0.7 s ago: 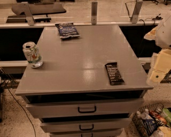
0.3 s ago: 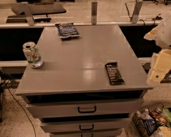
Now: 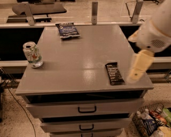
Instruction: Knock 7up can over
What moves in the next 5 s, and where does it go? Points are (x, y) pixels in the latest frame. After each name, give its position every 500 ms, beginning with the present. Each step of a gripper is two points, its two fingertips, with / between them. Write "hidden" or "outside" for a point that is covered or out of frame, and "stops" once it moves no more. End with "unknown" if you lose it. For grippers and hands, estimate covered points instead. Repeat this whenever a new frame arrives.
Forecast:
7up can: (33, 55) (33, 55) (33, 55) (33, 55) (33, 55) (33, 55) (33, 55) (33, 55) (33, 54) (35, 52) (44, 47)
robot gripper: (131, 81)/(129, 39) (100, 74)/(101, 39) (86, 71)/(90, 38) (75, 68)/(81, 36) (54, 63)/(63, 31) (43, 61)/(53, 32) (35, 62)/(46, 35) (29, 65)/(41, 39) (26, 62)/(36, 43) (27, 57)/(35, 46) (37, 52)/(45, 40)

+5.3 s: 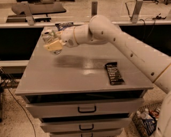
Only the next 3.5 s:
7up can: (52, 42) (63, 44) (69, 49) (70, 50) (69, 50) (61, 54) (59, 56) (60, 56)
robot gripper: (45, 47)/(52, 35) (58, 50)/(64, 37) (66, 57)/(70, 43) (66, 58)/(70, 43) (65, 58)/(69, 43) (65, 62)/(68, 40) (68, 62)/(71, 36) (71, 60)/(76, 33)

